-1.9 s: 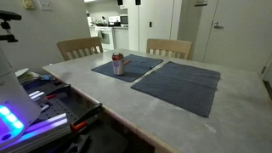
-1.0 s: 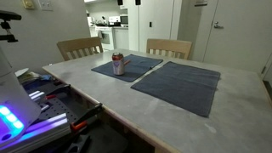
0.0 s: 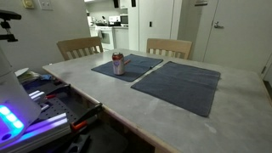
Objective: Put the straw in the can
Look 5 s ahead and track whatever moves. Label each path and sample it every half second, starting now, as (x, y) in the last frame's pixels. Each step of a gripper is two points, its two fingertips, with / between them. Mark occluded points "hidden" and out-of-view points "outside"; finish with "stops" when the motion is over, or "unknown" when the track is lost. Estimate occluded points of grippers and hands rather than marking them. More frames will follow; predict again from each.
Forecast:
gripper: (134, 7)/(118, 8) (130, 8)/(115, 10) (124, 12)/(109, 14) (127, 26)/(113, 26) (132, 38)/(119, 38) (134, 45)/(122, 44) (134, 50)/(122, 50) (131, 54)/(119, 53) (130, 57)/(118, 56) stops

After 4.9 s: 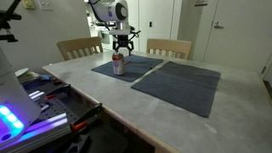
gripper: (129, 56)/(118, 56) (132, 60)/(121, 59) (131, 60)/(120, 60) (129, 61)/(118, 60) (129, 61)/(118, 60) (130, 64)/(119, 63) (131, 62)/(120, 61) (131, 62)/(121, 60) (130, 63)/(123, 62) (129, 63)/(124, 62) (128, 63)/(127, 62)

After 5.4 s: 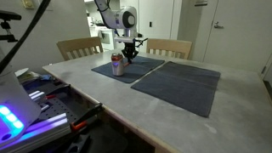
orange straw: (124, 66) (124, 66) (124, 64) (123, 60) (121, 54) (118, 48) (112, 46) (112, 41) (111, 38) (111, 39) (115, 41)
gripper: (130, 63)/(129, 63) (131, 64)/(130, 64) (131, 62)/(130, 62) (130, 58)/(129, 58) (131, 51)/(130, 51) (124, 46)/(123, 45) (120, 42)/(119, 42) (120, 38)/(119, 38) (122, 35)/(121, 35) (121, 36)/(120, 36) (125, 37)/(124, 36)

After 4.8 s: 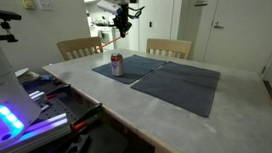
orange straw: (113, 41) (118, 40) (123, 37) (126, 37) (126, 38) (126, 35) (118, 32) (115, 33) (120, 26) (124, 27) (126, 32)
gripper: (123, 37)/(122, 37) (128, 35)/(127, 34) (133, 31)/(132, 30) (135, 31)/(134, 30) (135, 31)/(134, 31) (137, 29)/(136, 28) (130, 25)/(129, 25) (126, 24)/(125, 24) (128, 15)/(128, 15) (131, 17)/(131, 17) (133, 22)/(132, 22)

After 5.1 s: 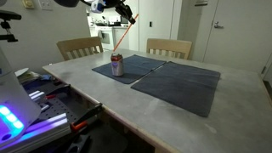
orange straw: (126, 33) (128, 35) (130, 37) (130, 37) (130, 38) (131, 37) (130, 36) (130, 35) (131, 34) (132, 35) (132, 36)
gripper: (133, 22)/(132, 22) (136, 25)/(135, 25) (138, 26)/(137, 26) (139, 27)/(138, 27) (139, 29)/(139, 29) (140, 28)/(139, 28) (139, 27)/(139, 27) (140, 24)/(139, 24) (141, 22)/(140, 22) (141, 24)/(141, 24) (140, 26)/(140, 26)

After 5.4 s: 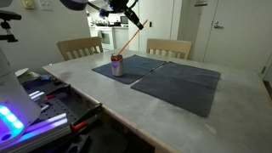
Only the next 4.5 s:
orange straw: (133, 37) (133, 39) (132, 40) (133, 39) (132, 39) (133, 37) (136, 35) (138, 37) (138, 41) (139, 45)
soda can: (117, 65) (117, 65) (116, 65) (117, 65) (123, 65) (126, 66) (128, 66) (129, 67) stops
gripper: (141, 28)/(141, 27) (141, 30)/(140, 30) (141, 32)/(140, 32) (141, 31)/(141, 31) (139, 31)/(139, 31) (138, 27)/(138, 27) (141, 22)/(141, 22) (143, 25)/(143, 26) (144, 30)/(144, 31) (143, 30)/(142, 33)

